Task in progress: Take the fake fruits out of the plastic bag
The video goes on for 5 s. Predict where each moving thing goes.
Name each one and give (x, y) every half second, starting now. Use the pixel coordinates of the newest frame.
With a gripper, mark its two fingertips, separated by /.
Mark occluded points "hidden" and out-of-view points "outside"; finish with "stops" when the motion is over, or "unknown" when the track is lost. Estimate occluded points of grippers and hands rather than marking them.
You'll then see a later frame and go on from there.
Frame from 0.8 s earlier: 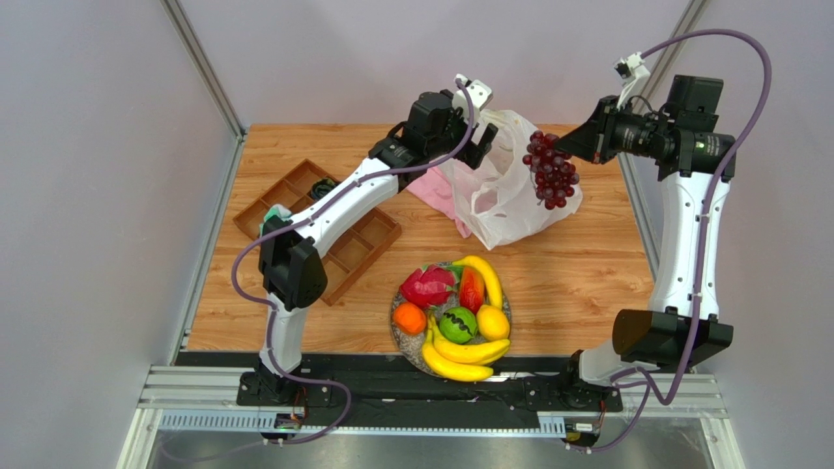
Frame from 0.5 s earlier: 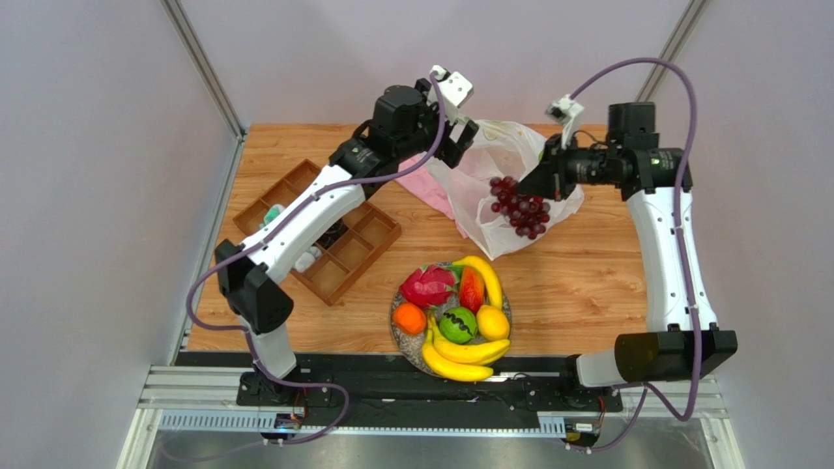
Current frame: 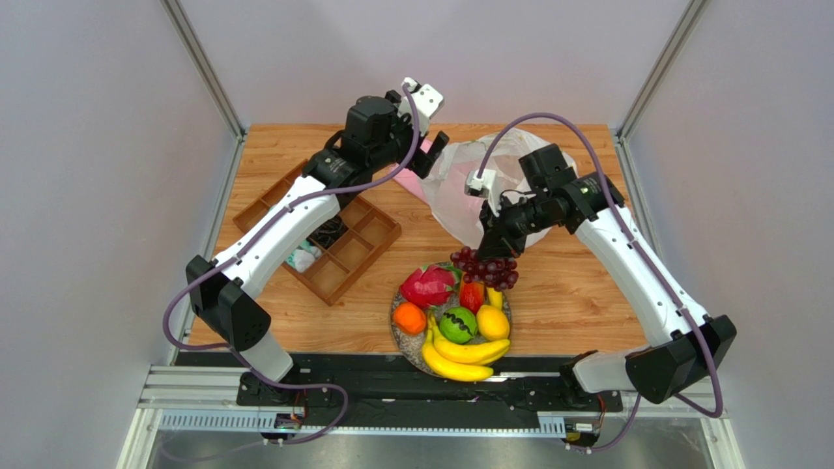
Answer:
dark red grape bunch: (485, 268) (473, 276) (468, 270) (462, 262) stops
robot's left gripper: (409, 125)/(440, 151) (398, 127)/(429, 152) (399, 128)/(430, 153) (382, 153)/(412, 174) (387, 183)/(415, 202) (388, 184)/(416, 203) (388, 182)/(415, 202) (385, 172)/(413, 193) (365, 168)/(395, 189) (360, 170)/(389, 190) (349, 170)/(379, 188)
robot's right gripper: (479, 256)/(479, 255) (467, 269)/(467, 268) (459, 267)/(463, 236) (494, 262)/(511, 237) (478, 259)/(494, 243) (467, 275)/(479, 259) (463, 264)/(465, 260) (463, 257)/(476, 227) (468, 256)/(485, 231) (464, 268)/(478, 251) (460, 256)/(460, 256)

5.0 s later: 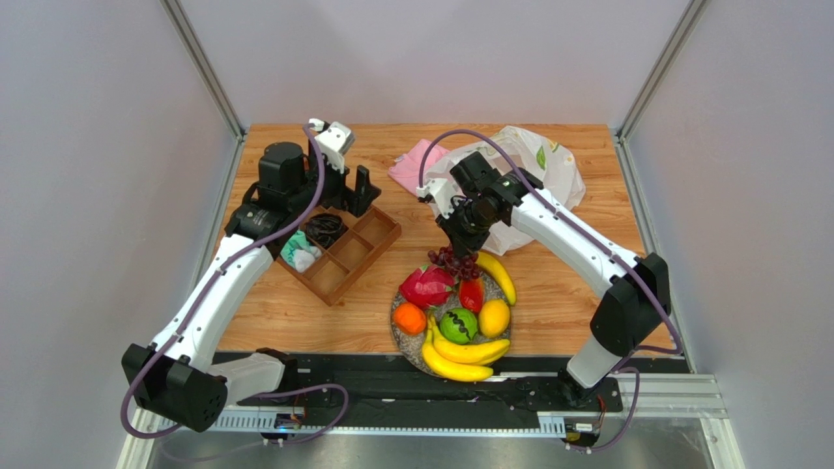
dark red grape bunch: (455, 263) (469, 277) (472, 292) stops
robot's right gripper: (457, 255)/(457, 255) (469, 276)/(469, 276) (464, 288)/(470, 269) (505, 268)/(513, 260) (499, 271)/(509, 263) (498, 265)/(505, 259) (489, 267)/(496, 263) (479, 277)/(486, 273) (480, 280)/(495, 272) (505, 235)/(521, 228) (530, 205)/(551, 195)

